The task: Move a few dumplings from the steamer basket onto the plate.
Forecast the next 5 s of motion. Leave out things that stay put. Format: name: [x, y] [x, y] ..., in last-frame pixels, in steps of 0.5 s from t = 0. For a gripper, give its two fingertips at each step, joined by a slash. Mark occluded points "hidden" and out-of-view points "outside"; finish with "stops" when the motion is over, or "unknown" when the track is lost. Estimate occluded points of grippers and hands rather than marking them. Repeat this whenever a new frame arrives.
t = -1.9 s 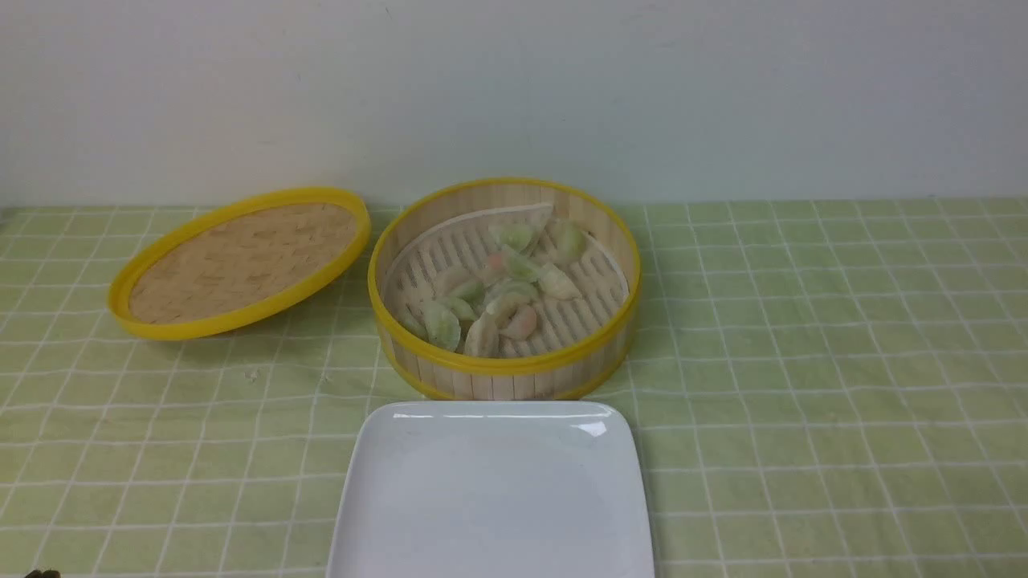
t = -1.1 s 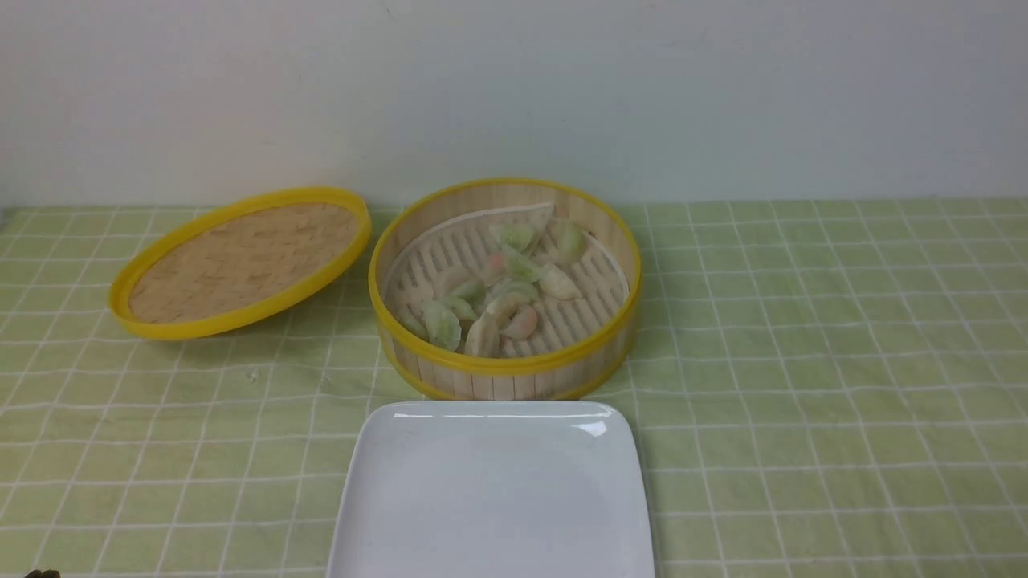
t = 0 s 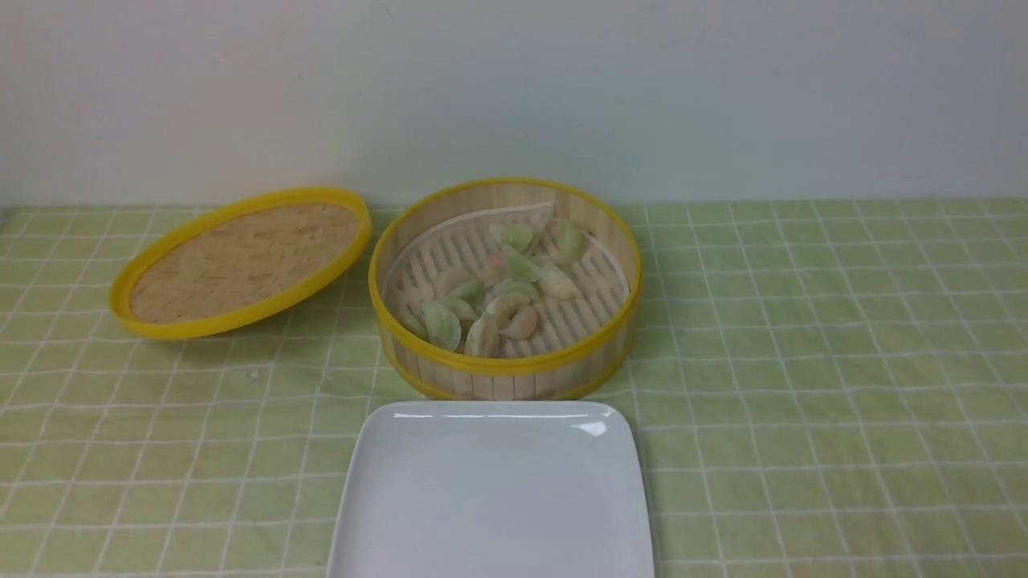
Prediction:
pale green dumpling: [442, 324] [442, 324] [442, 324] [442, 324] [445, 331] [439, 275] [444, 344] [476, 504] [511, 494] stops
robot's left gripper: outside [95, 266]/[95, 266] [372, 276]/[372, 276] [437, 284]/[451, 293] [432, 312]/[470, 334] [450, 278]/[455, 281] [431, 274]/[438, 277] [467, 473]/[475, 478] [418, 405]/[450, 425] [205, 357]/[205, 357] outside
robot's right gripper: outside outside outside outside outside outside outside outside [986, 284]/[986, 284] [665, 222]/[667, 222] [537, 254]/[571, 241]

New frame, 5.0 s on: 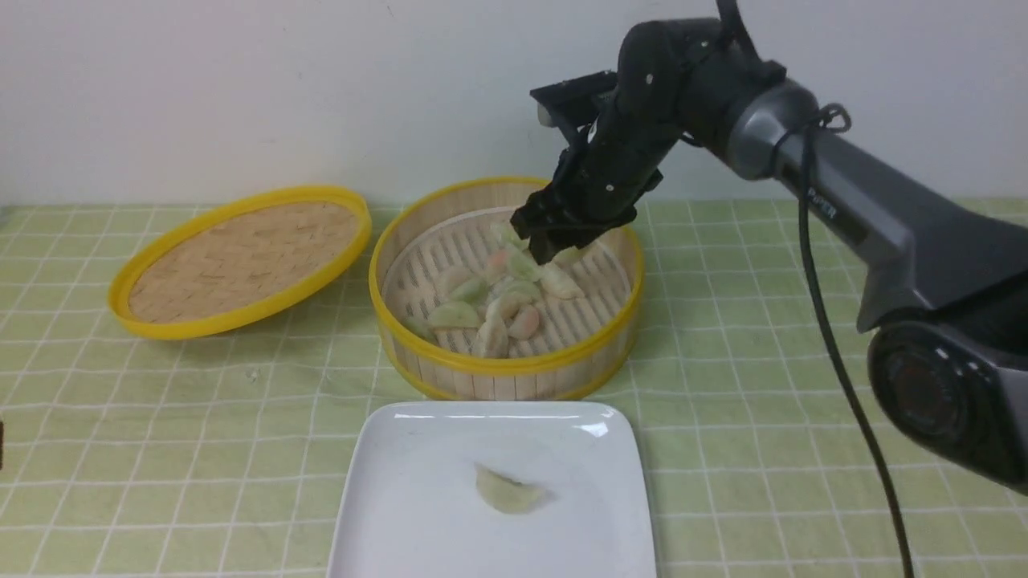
cream white dumpling: [557, 283] [564, 284] [572, 248] hidden [559, 522] stops
robot's left gripper: outside outside outside [13, 441]/[13, 441] [13, 441]/[13, 441] outside [19, 361]/[19, 361] [63, 407]/[63, 407] [118, 442]/[118, 442] [50, 369]/[50, 369] [26, 553]/[26, 553]
robot's right gripper: [537, 254]/[571, 241] [546, 293]/[586, 277] [556, 270]/[570, 265] [603, 468]/[620, 460] [534, 520]/[590, 492] [700, 182]/[705, 181] outside outside stops

